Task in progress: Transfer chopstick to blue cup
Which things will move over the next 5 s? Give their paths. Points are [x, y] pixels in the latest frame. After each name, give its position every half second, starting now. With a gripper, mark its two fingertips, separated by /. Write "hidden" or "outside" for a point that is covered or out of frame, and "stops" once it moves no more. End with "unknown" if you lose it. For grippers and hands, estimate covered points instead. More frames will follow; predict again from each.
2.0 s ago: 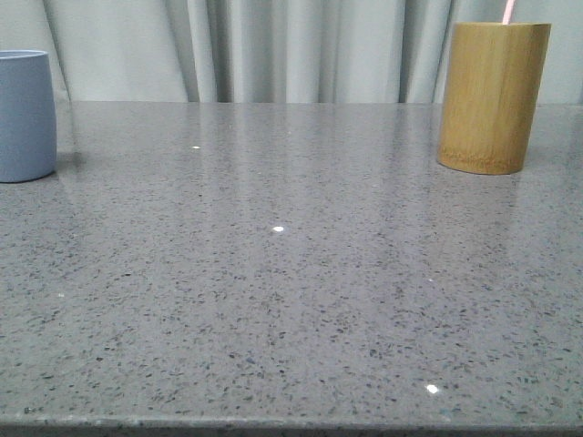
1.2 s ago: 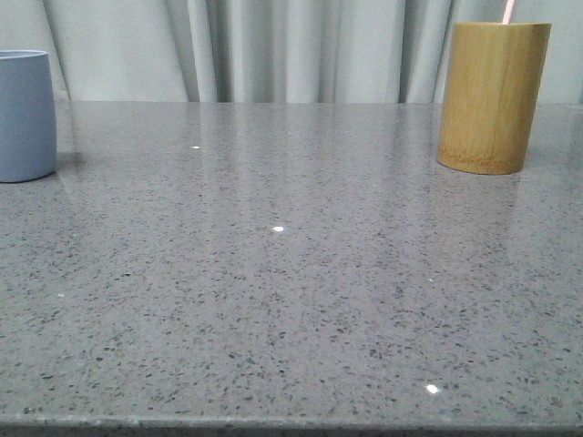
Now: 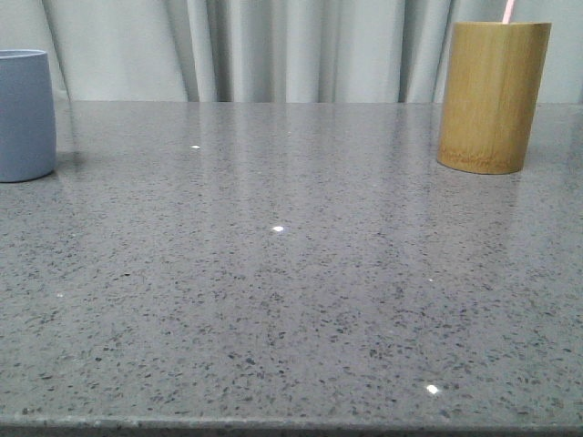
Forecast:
blue cup: [16, 116] [16, 116] [16, 116] [16, 116] [16, 116] [17, 115] [19, 114] [34, 87] [134, 62] [218, 83] [239, 100]
black gripper: outside outside outside outside outside outside outside outside [146, 21]/[163, 14] [173, 47]/[191, 40] [196, 64]/[216, 57]

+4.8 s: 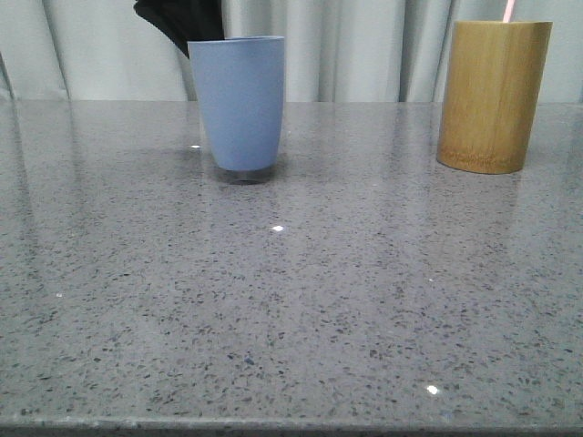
blue cup: [240, 100] [239, 100] [251, 110] [259, 114] stops
black gripper: [197, 64]/[216, 57] [196, 64]/[216, 57] [208, 74]/[228, 68] [216, 77]/[236, 71] outside outside outside outside outside outside outside

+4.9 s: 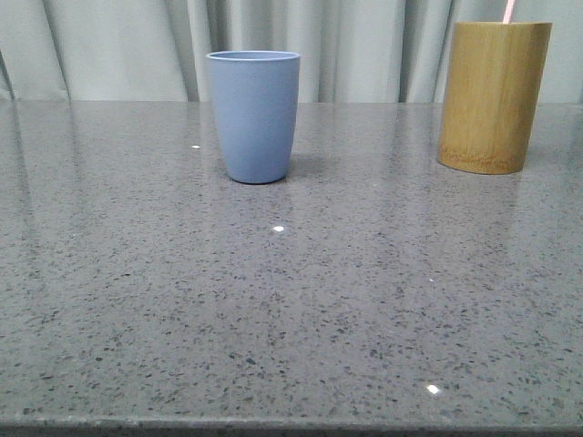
pink chopstick: [502, 40] [502, 40] [502, 40] [502, 40] [502, 40] [502, 40] [502, 40] [505, 40] [526, 34] [537, 20] [540, 12]
bamboo holder: [493, 97] [493, 97] [493, 97] [493, 97] [493, 97] [493, 97] [493, 97] [493, 97] [503, 97] [510, 97] [510, 97]

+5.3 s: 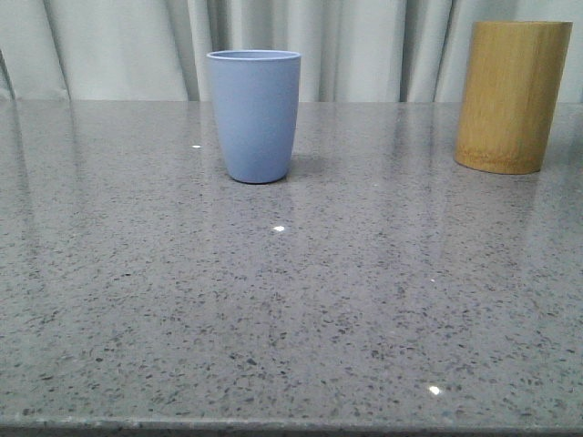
pink chopstick: hidden hidden hidden hidden [267, 40] [241, 49] stops

